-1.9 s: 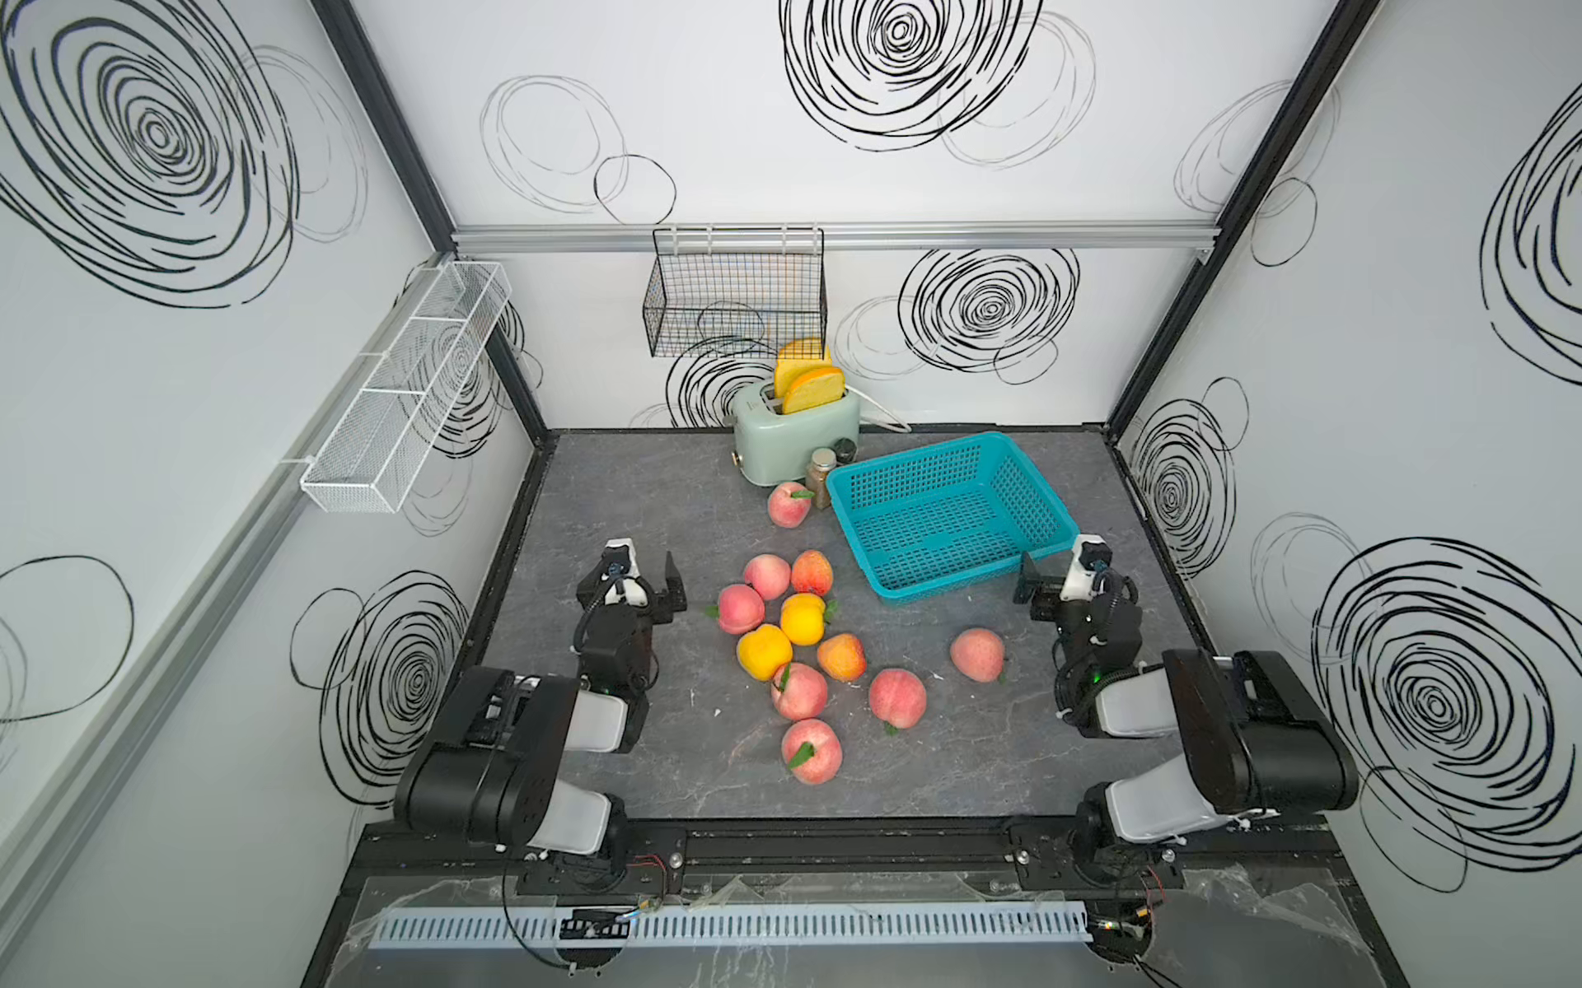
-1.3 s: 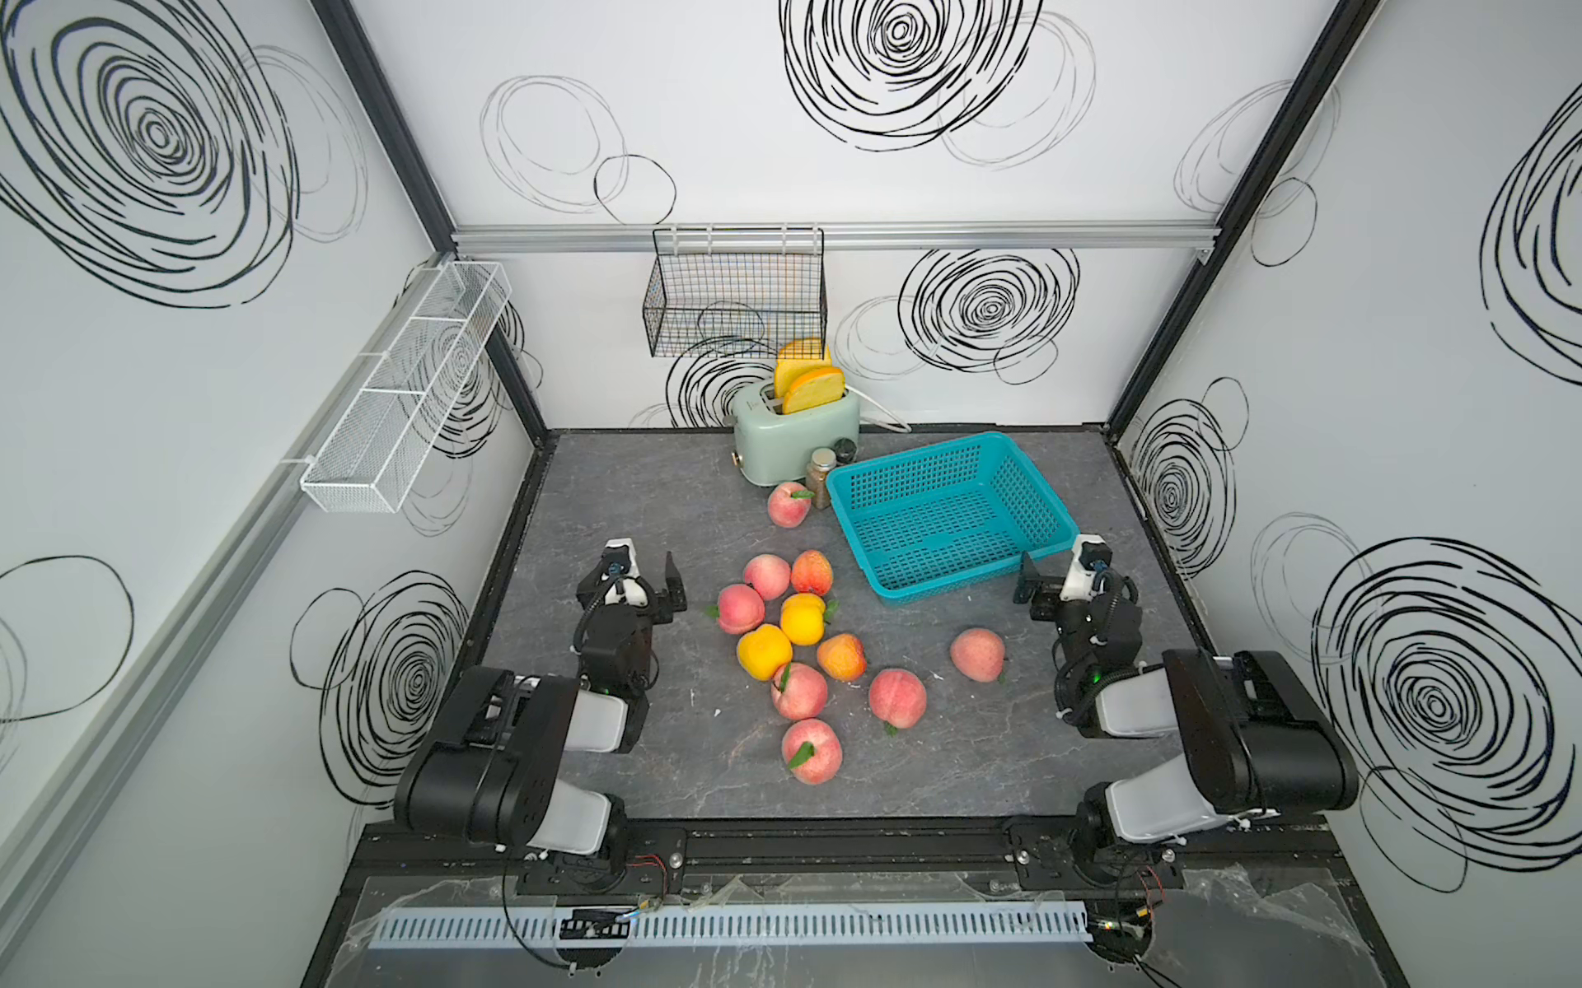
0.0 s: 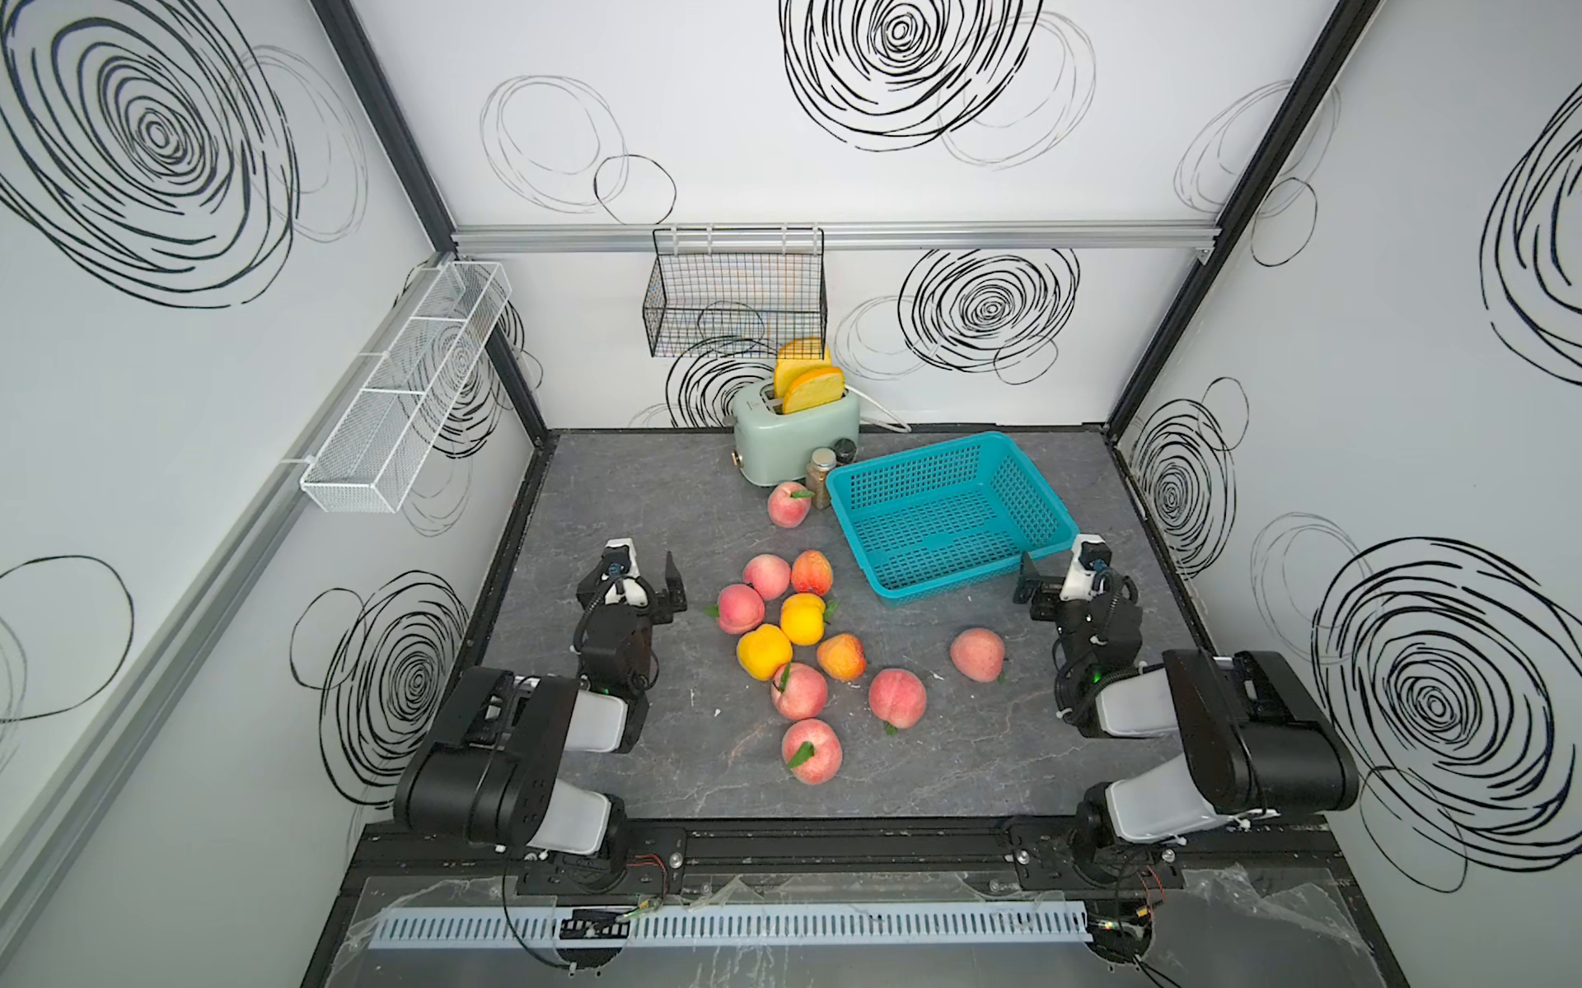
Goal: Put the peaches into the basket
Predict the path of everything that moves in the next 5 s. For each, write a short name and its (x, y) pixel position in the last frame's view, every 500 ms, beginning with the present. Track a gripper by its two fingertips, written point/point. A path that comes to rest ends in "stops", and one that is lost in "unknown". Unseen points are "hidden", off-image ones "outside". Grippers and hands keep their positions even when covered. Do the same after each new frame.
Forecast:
left gripper: (606, 553)/(667, 551) (628, 543)/(692, 543) (630, 514)/(697, 511) (731, 572)/(768, 575) (809, 624)/(829, 631) (819, 644)/(838, 653) stops
right gripper: (1026, 553)/(1088, 553) (1016, 541)/(1078, 541) (989, 534)/(1051, 531) (962, 572)/(1015, 567) (941, 605)/(986, 595) (945, 625)/(987, 612) (947, 640)/(987, 624) stops

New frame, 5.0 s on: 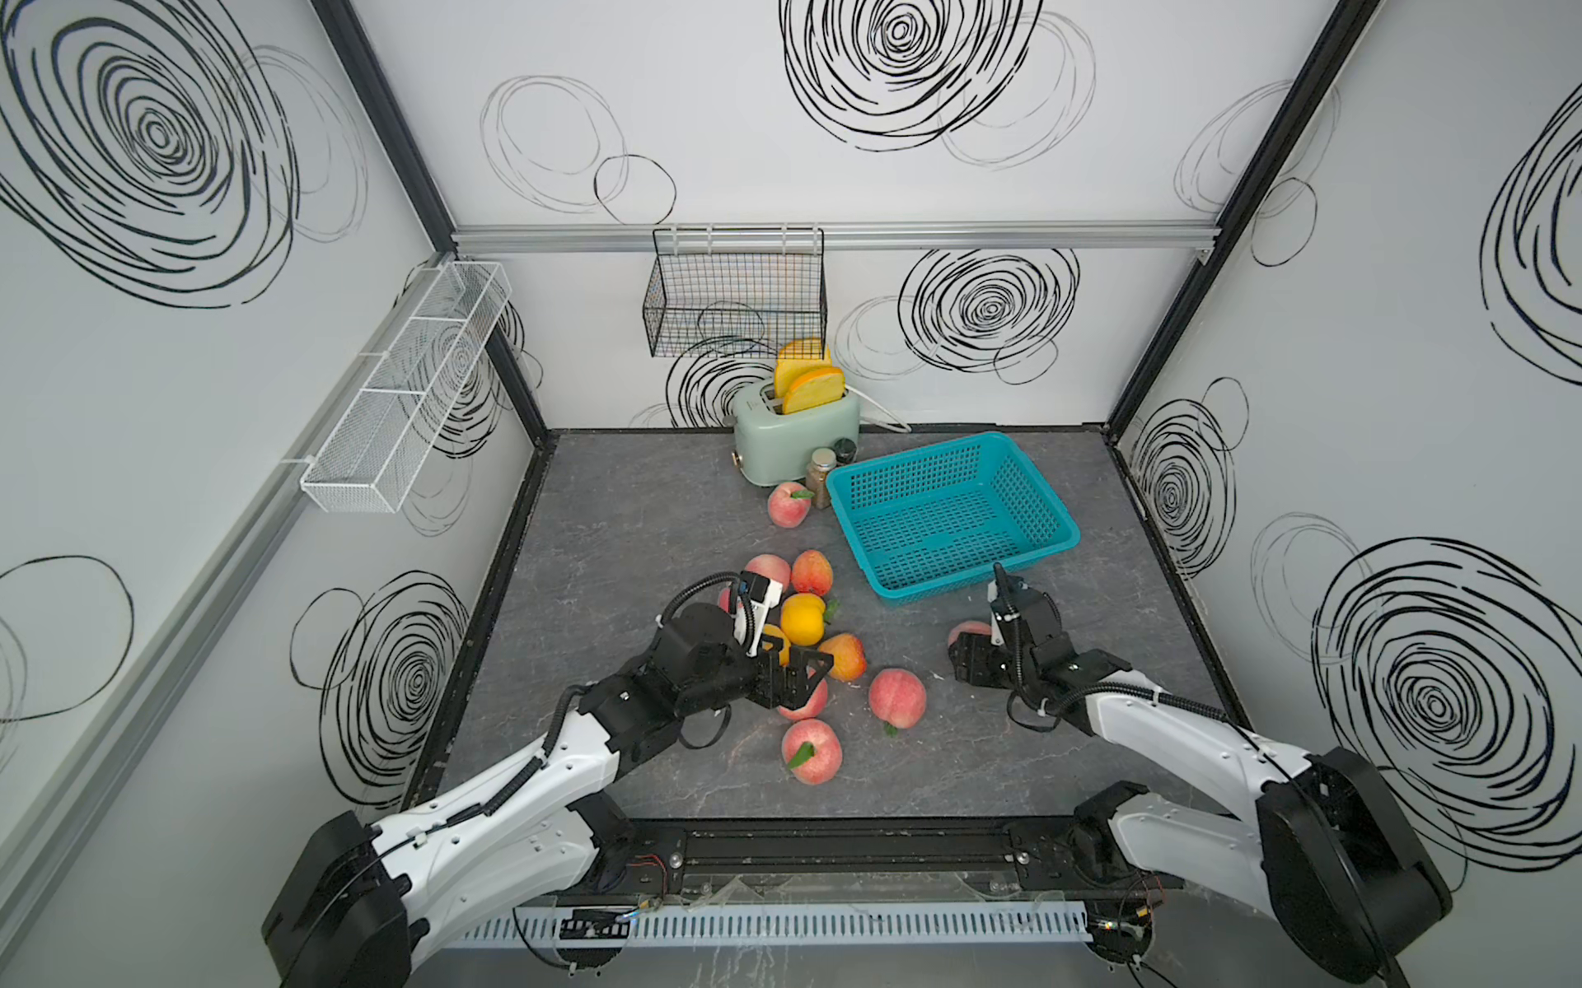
pink peach: (974, 647) (974, 645) (962, 630) (955, 602) (937, 564) (925, 519) (909, 502) (895, 498) (887, 504) (878, 510) (874, 513)
left gripper: (813, 645)/(833, 657) (811, 637)/(831, 650) (818, 620)/(835, 632) (820, 602)/(837, 615) (819, 576)/(835, 588) (818, 545)/(833, 558) (818, 531)/(833, 544) stops
right gripper: (947, 652)/(984, 632) (949, 652)/(986, 632) (937, 640)/(976, 620) (928, 613)/(969, 594) (911, 575)/(952, 556) (900, 527)/(940, 510) (886, 512)/(924, 493) (873, 506)/(910, 488) (866, 512)/(902, 493) (858, 516)/(892, 496) (853, 516)/(889, 495)

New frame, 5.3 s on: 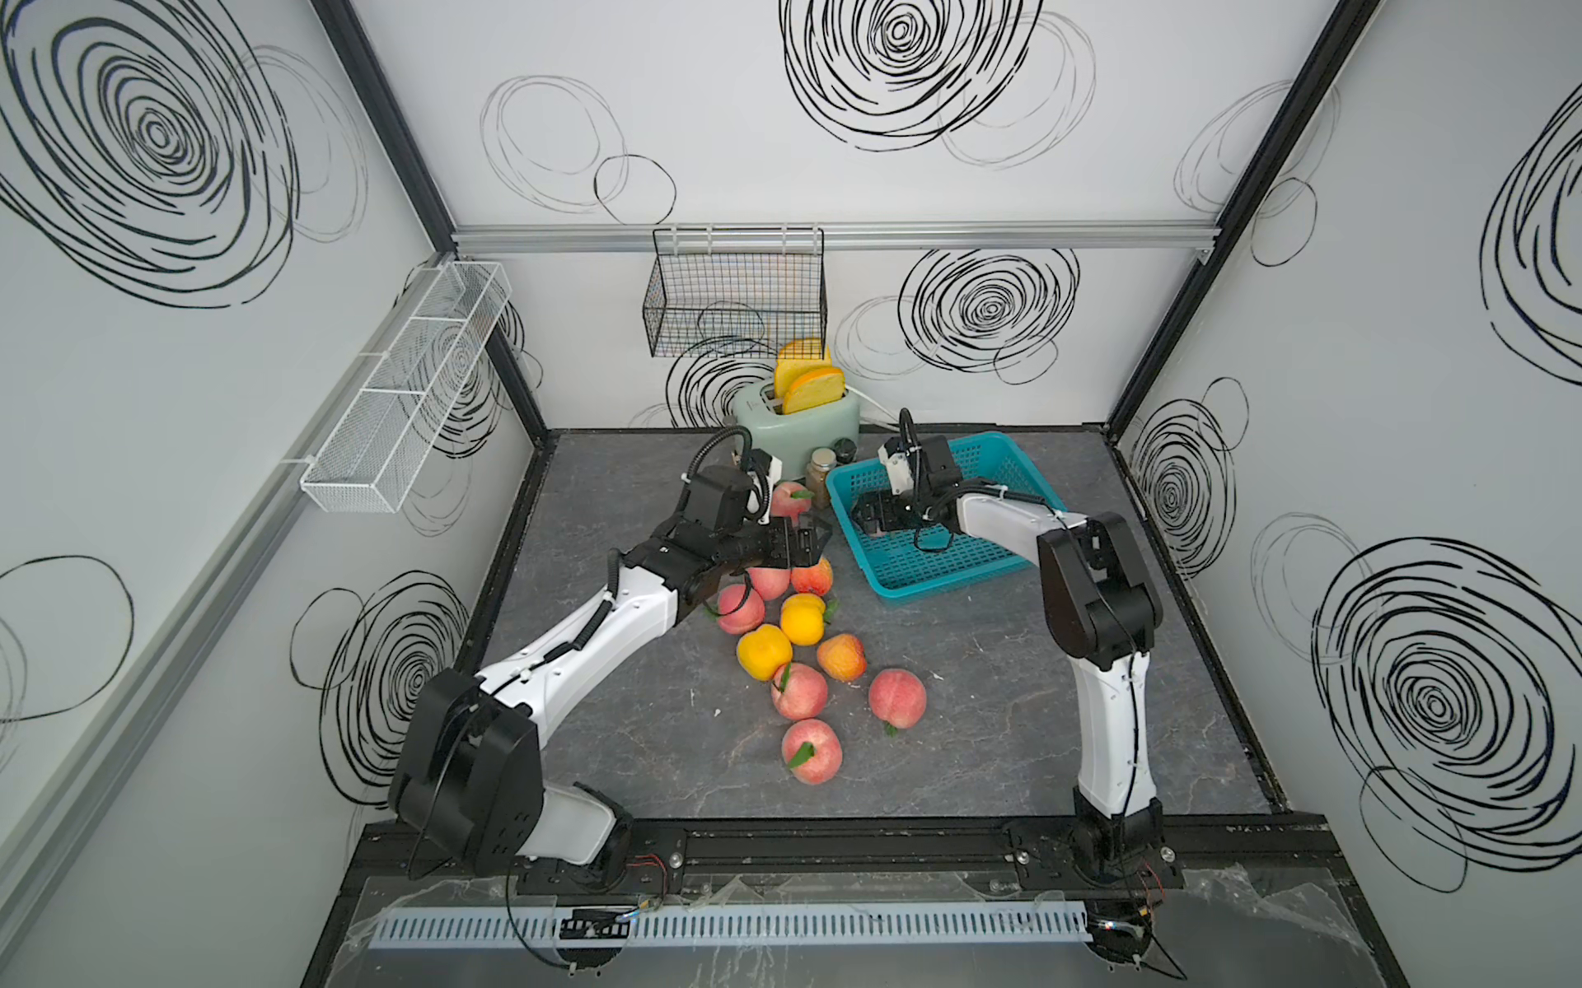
pink peach: (739, 608) (739, 608) (739, 608) (739, 608) (739, 608) (739, 608) (739, 608) (738, 605) (735, 600) (749, 591) (781, 576)
left gripper: (816, 519)/(831, 531) (808, 548)/(823, 563) (787, 558)/(803, 575) (771, 563)/(788, 583) (757, 567)/(774, 591) (752, 574)/(767, 602) (748, 579)/(763, 609) (745, 579)/(760, 608) (741, 575)/(756, 605) (754, 566)/(770, 596) (786, 551)/(804, 581)
right gripper: (850, 516)/(887, 494) (855, 492)/(890, 472) (859, 523)/(893, 504) (852, 552)/(885, 534) (847, 574)/(880, 556) (846, 577)/(880, 559) (849, 576)/(883, 558) (854, 574)/(886, 556) stops

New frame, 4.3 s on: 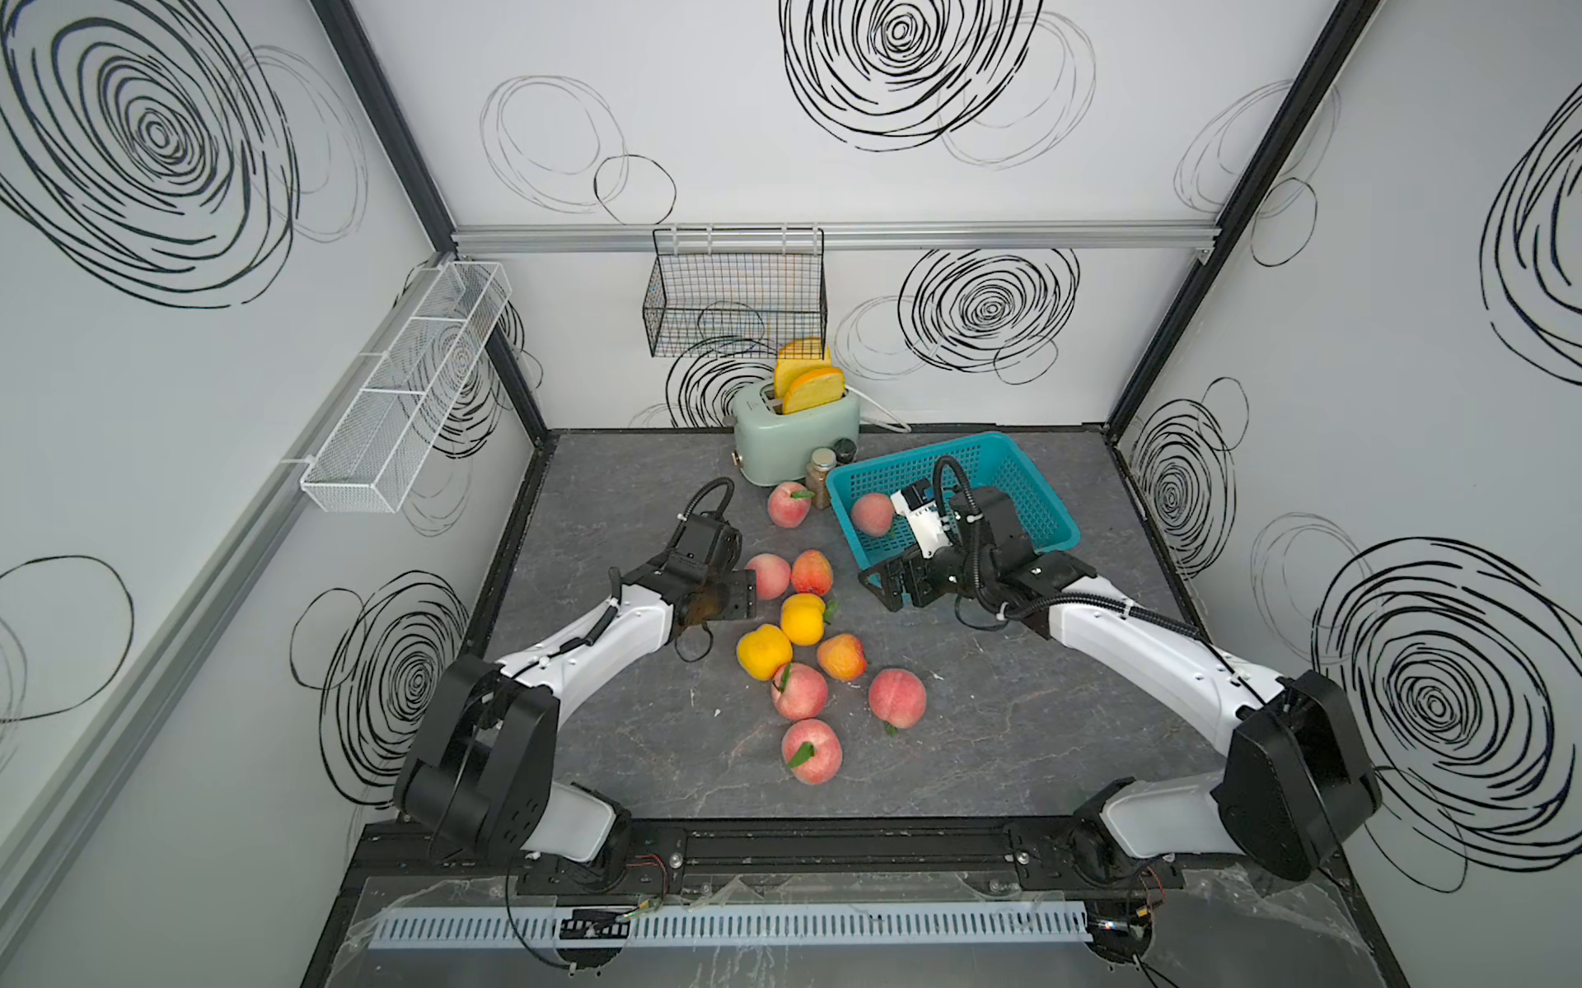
pink peach: (734, 598) (766, 583) (798, 568) (827, 560) (846, 555) (855, 551) (857, 549) (858, 548) (868, 540) (885, 521) (912, 496)
left gripper: (739, 573)/(754, 603) (771, 558)/(788, 588) (803, 543)/(822, 573) (829, 534)/(849, 563) (845, 535)/(867, 559) (852, 534)/(874, 556) (855, 531)/(877, 554) (851, 527)/(875, 553) (833, 520)/(860, 543) (820, 515)/(844, 536) (817, 498)/(840, 517)
right gripper: (858, 576)/(890, 558) (859, 582)/(894, 557) (860, 588)/(898, 556) (855, 589)/(895, 552) (844, 585)/(884, 546) (839, 581)/(878, 542) (840, 578)/(878, 539) (840, 574)/(875, 540) (848, 563)/(885, 533) (865, 540)/(903, 514) (890, 512)/(929, 491)

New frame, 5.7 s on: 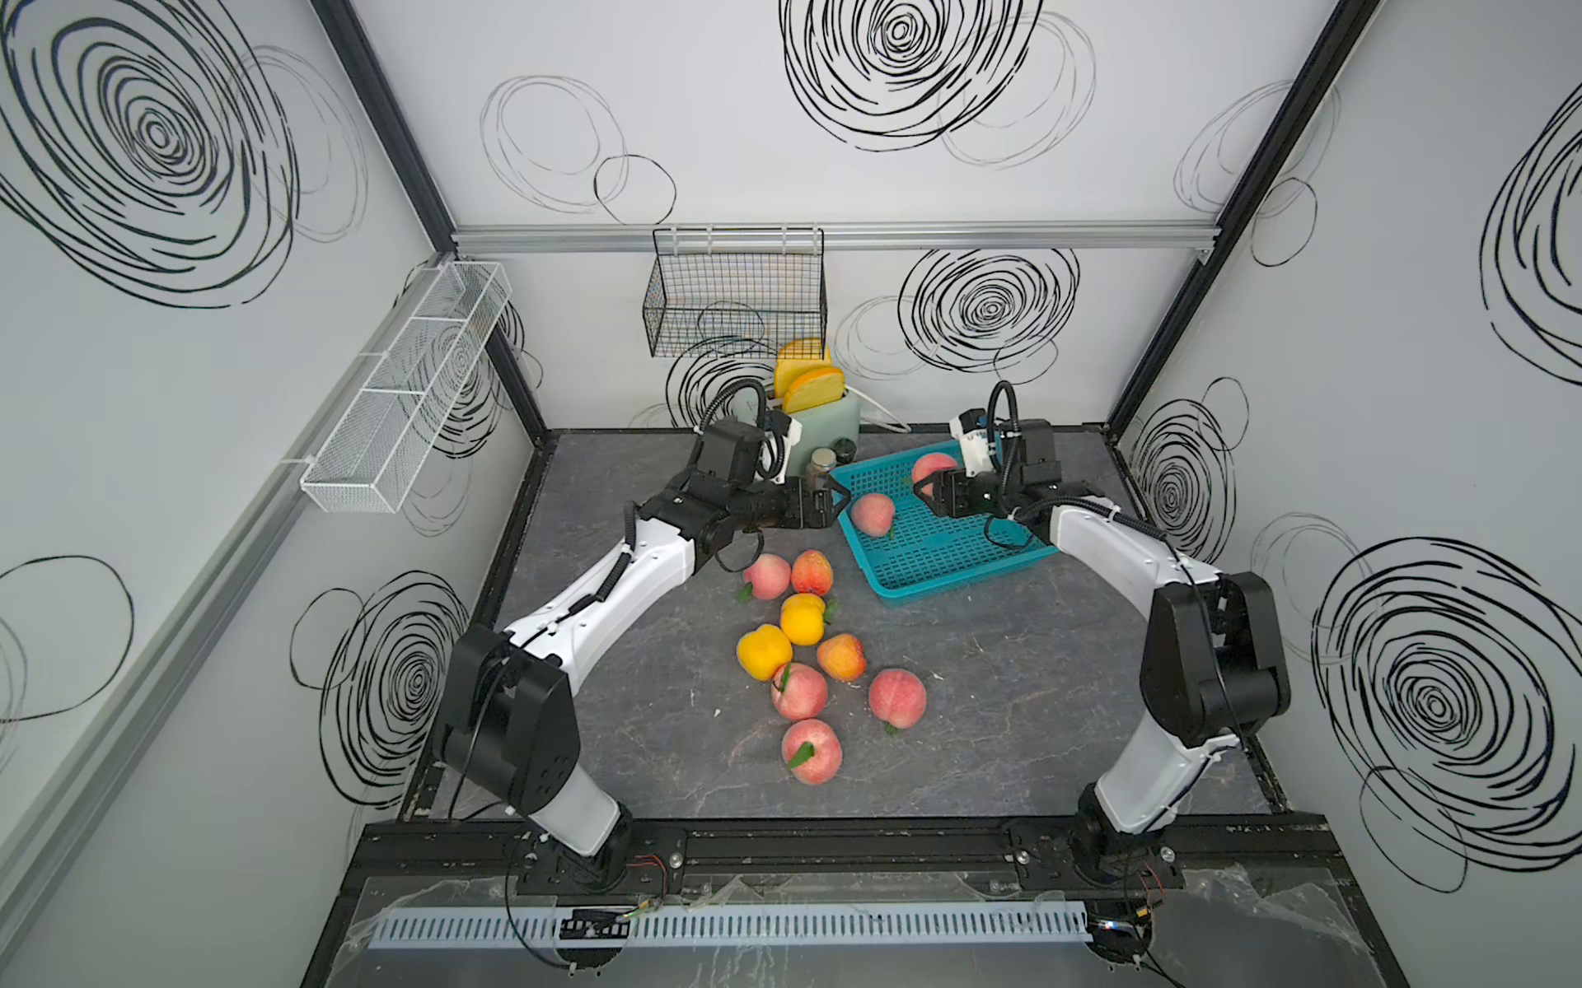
pink peach: (937, 477) (935, 477) (934, 482) (931, 492) (926, 496) (925, 496) stops
left gripper: (828, 482)/(850, 496) (836, 477)/(858, 492) (839, 475)/(862, 490) (834, 482)/(856, 496) (827, 489)/(849, 504) (824, 489)/(846, 504) (822, 489)/(844, 505) (821, 489)/(843, 506) (819, 489)/(842, 505) (816, 492)/(838, 507) (806, 505)/(828, 521)
right gripper: (912, 487)/(952, 469) (912, 487)/(950, 469) (912, 492)/(949, 473) (910, 502)/(946, 482) (905, 506)/(941, 487) (902, 506)/(939, 487) (900, 510)/(936, 490) (897, 514)/(932, 494) (895, 514)/(932, 493) (893, 511)/(932, 489) (898, 499)/(934, 477)

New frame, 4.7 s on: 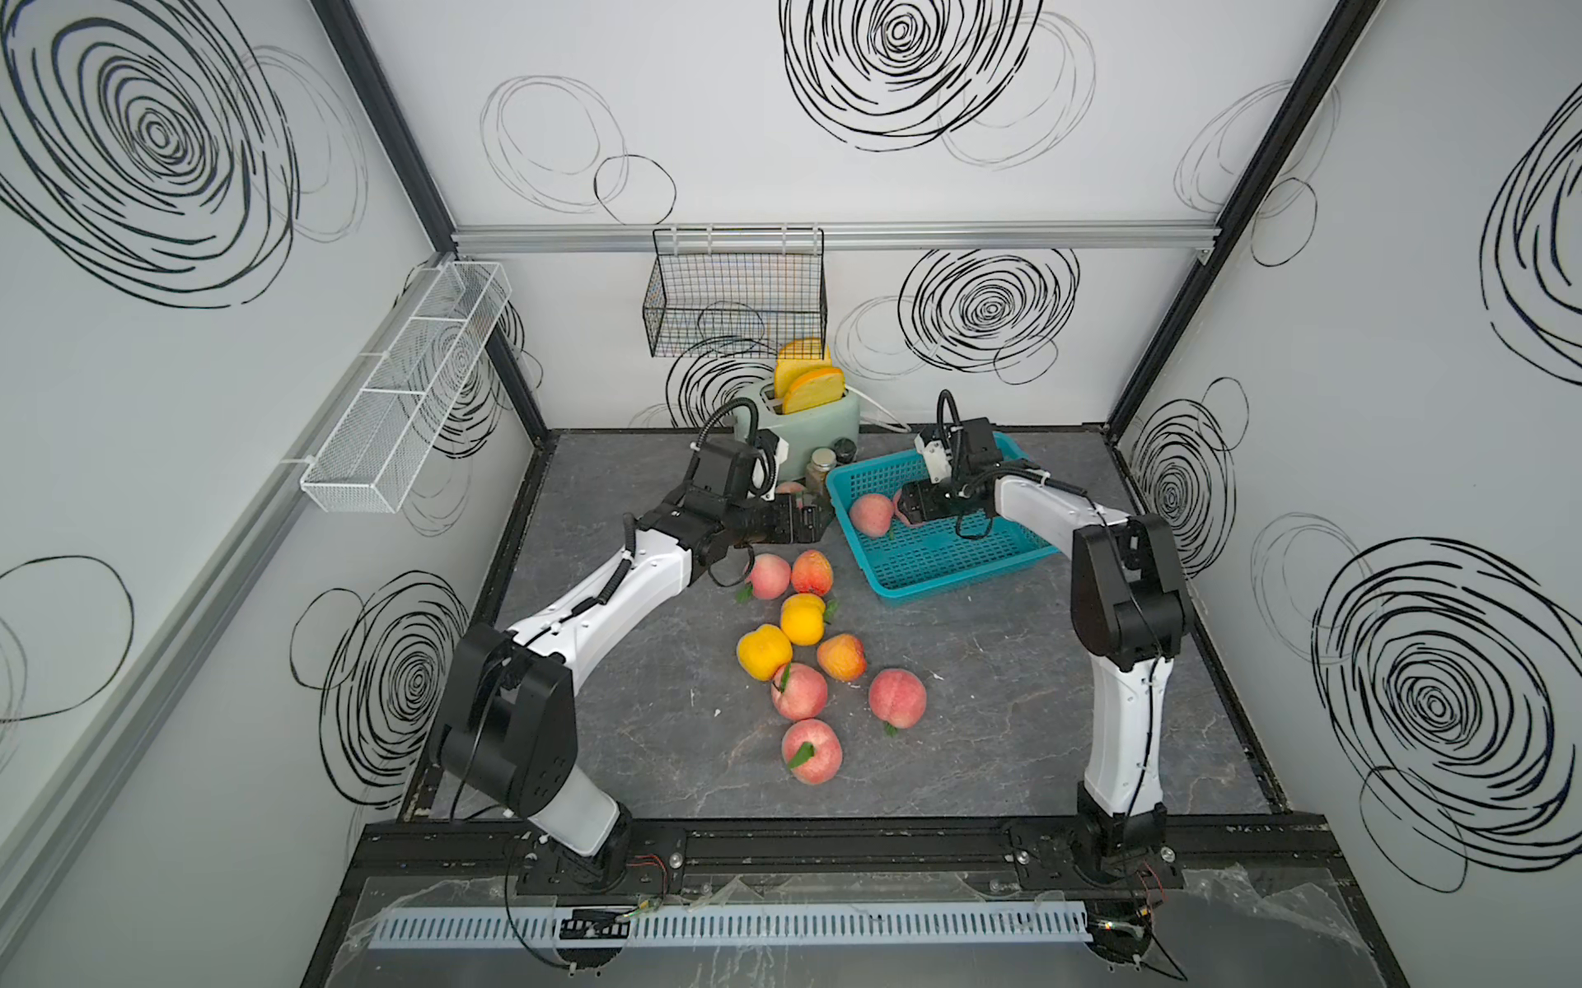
left gripper: (811, 499)/(833, 514) (802, 510)/(824, 527) (803, 535)/(823, 552) (808, 581)/(827, 599) (812, 611)/(831, 629) (816, 638)/(834, 657) (818, 662)/(836, 684) stops
right gripper: (895, 504)/(932, 482) (901, 495)/(936, 473) (877, 524)/(911, 504) (862, 573)/(894, 552) (872, 621)/(903, 597) (885, 667)/(915, 643) (892, 697)/(921, 672) (880, 704)/(909, 674) stops

